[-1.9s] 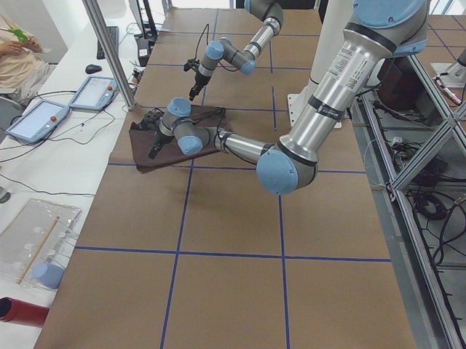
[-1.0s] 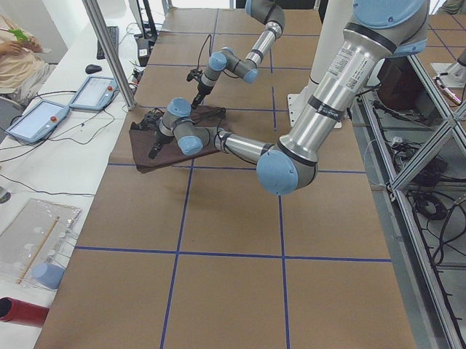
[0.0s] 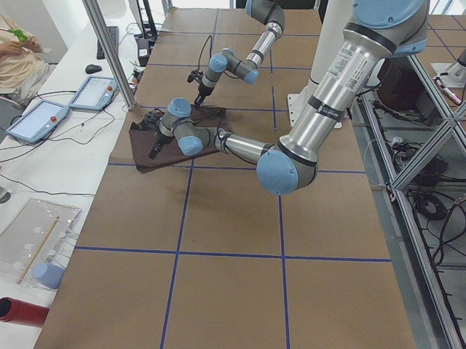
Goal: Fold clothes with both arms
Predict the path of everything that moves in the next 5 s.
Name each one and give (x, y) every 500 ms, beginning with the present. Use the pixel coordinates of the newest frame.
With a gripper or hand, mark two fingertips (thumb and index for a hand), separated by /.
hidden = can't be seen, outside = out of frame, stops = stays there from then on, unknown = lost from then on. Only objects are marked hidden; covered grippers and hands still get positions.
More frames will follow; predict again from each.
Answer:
dark brown T-shirt: (178, 138) (193, 129) (209, 119) (219, 113) (223, 108) (226, 105) stops
robot's right gripper: (196, 108)/(197, 106) (197, 106)/(198, 106) (223, 98)/(223, 98) (245, 86)/(245, 86) (247, 84)/(248, 83) (253, 87)/(251, 79) (264, 94)/(261, 85) (265, 95)/(263, 89) (264, 92)/(264, 92) (262, 90)/(262, 90) (265, 86)/(265, 86)

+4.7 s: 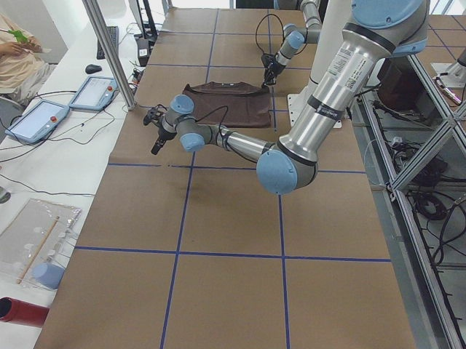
green-handled reacher stick: (10, 32) (10, 32) (10, 32) (10, 32) (10, 32) (10, 32) (10, 32) (11, 32) (16, 32) (28, 34) (29, 32)
robot's left gripper: (154, 153)/(163, 140) (154, 153)/(164, 140) (157, 151)/(165, 137) (186, 139)/(191, 124) (236, 128)/(237, 111) (262, 126)/(259, 117) (269, 125)/(266, 116) (273, 125)/(269, 116) stops
robot's right gripper: (262, 88)/(262, 88) (267, 86)/(267, 86) (268, 87)/(267, 83) (265, 78)/(263, 72) (260, 72)/(259, 69) (256, 70)/(257, 68) stops

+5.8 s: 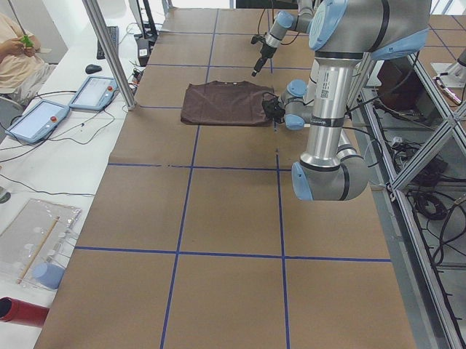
dark brown T-shirt: (228, 104) (228, 104) (228, 104) (228, 104) (228, 104) (228, 104) (228, 104) (228, 104) (229, 103) (232, 103) (244, 103)
green-handled reacher stick: (19, 25) (22, 21) (25, 18) (24, 17) (24, 16) (26, 16) (28, 15) (29, 15) (30, 15) stops
hand on the right: (30, 42)/(26, 47) (30, 40)/(26, 45) (30, 38)/(26, 43) (30, 37)/(26, 42) (30, 37)/(26, 40) (30, 35)/(25, 39) stops
robot's left gripper: (271, 119)/(271, 118) (271, 117)/(271, 117) (271, 117)/(271, 116) (271, 116)/(271, 116) (271, 116)/(271, 116) (271, 116)/(271, 115) (271, 116)/(271, 115) (271, 115)/(271, 115) (272, 112)/(272, 111) (279, 94)/(279, 93) (281, 88)/(281, 88)
robot's right gripper: (253, 77)/(257, 72) (254, 86)/(259, 80) (257, 90)/(262, 83) (258, 91)/(262, 85) (259, 92)/(263, 86) (260, 92)/(264, 86) (260, 92)/(264, 87) (260, 91)/(262, 89) (261, 89)/(261, 89) (263, 78)/(263, 78) (266, 69)/(267, 69)

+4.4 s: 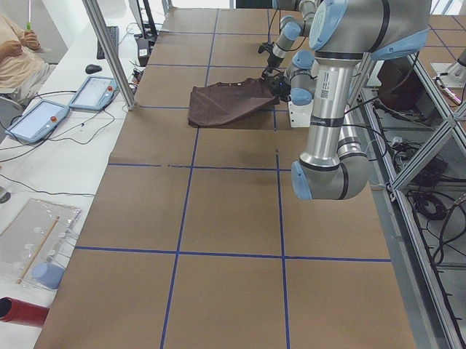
dark brown T-shirt: (230, 103) (243, 103) (239, 105) (233, 108) (230, 109) (227, 110) stops
green-handled reacher stick: (30, 15) (33, 15) (27, 18) (21, 20) (18, 25) (16, 30) (21, 29) (27, 27) (30, 26) (28, 25) (22, 24)
hand on the right: (31, 31)/(25, 36) (32, 33)/(27, 37) (32, 36)/(28, 41) (33, 40)/(29, 45) (33, 40)/(30, 45) (34, 40)/(31, 44) (37, 42)/(33, 47) (39, 45)/(35, 49) (40, 46)/(36, 51) (38, 46)/(34, 50) (35, 45)/(31, 49)
robot's left gripper: (278, 97)/(277, 97) (283, 88)/(283, 87) (261, 94)/(260, 94) (242, 103)/(242, 103) (220, 114)/(219, 114) (211, 123)/(211, 122) (209, 126)/(210, 118) (207, 128)/(210, 114) stops
robot's right gripper: (262, 82)/(262, 81) (268, 68)/(268, 68) (251, 72)/(251, 72) (230, 81)/(230, 81) (219, 89)/(219, 89) (218, 90)/(218, 90) (216, 90)/(219, 86) (225, 97)/(229, 89) (229, 105)/(231, 95) (221, 103)/(223, 92) (202, 95)/(206, 85)

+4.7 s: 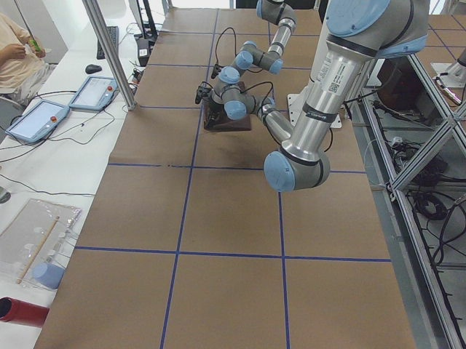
green-handled reacher stick: (27, 25) (19, 23) (11, 21) (13, 19) (16, 17) (15, 17) (15, 16) (16, 16) (20, 17) (24, 17) (27, 17)
hand on the left: (22, 46)/(25, 50) (23, 44)/(27, 47) (23, 41)/(27, 44) (23, 40)/(27, 43) (22, 39)/(27, 42) (21, 37)/(26, 41) (20, 36)/(25, 39) (20, 36)/(25, 39) (22, 37)/(27, 41) stops
hand on the right: (37, 46)/(33, 50) (34, 44)/(30, 49) (31, 42)/(28, 47) stops
robot's left gripper: (207, 127)/(210, 114) (208, 127)/(211, 113) (214, 125)/(216, 111) (220, 124)/(219, 111) (215, 130)/(215, 118) (197, 139)/(197, 128) (190, 133)/(191, 121) (205, 124)/(205, 113) (209, 127)/(210, 118) (210, 130)/(210, 121) (207, 128)/(207, 126)
robot's right gripper: (215, 101)/(218, 90) (193, 92)/(197, 82) (181, 84)/(186, 75) (183, 82)/(188, 74) stops

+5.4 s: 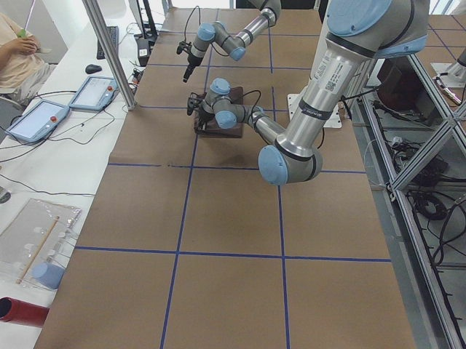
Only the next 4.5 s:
green-handled reacher stick: (28, 17) (38, 17) (48, 17) (49, 17) (46, 18) (44, 19) (39, 20) (31, 20) (20, 20) hidden
hand on the left: (25, 39)/(31, 42) outside outside outside outside outside outside (23, 46)/(28, 50) (19, 43)/(25, 47) (11, 38)/(16, 42)
hand on the right: (31, 39)/(27, 44) (30, 39)/(25, 43) (29, 38)/(24, 42) (28, 39)/(23, 43) (28, 41)/(23, 45) (28, 43)/(23, 46) (27, 42)/(23, 46) (26, 41)/(22, 45) (24, 41)/(20, 46) (21, 44)/(17, 48)
robot's left gripper: (197, 131)/(197, 131) (193, 134)/(194, 131) (190, 135)/(195, 123) (191, 135)/(200, 123) (184, 165)/(197, 151) (195, 220)/(203, 199) (220, 242)/(223, 217) (223, 243)/(227, 218) (221, 247)/(225, 221) (219, 247)/(224, 221)
robot's right gripper: (185, 82)/(190, 73) (185, 81)/(190, 73) (190, 63)/(193, 55) (205, 32)/(204, 23) (225, 10)/(223, 2) (240, 7)/(240, 1) stops

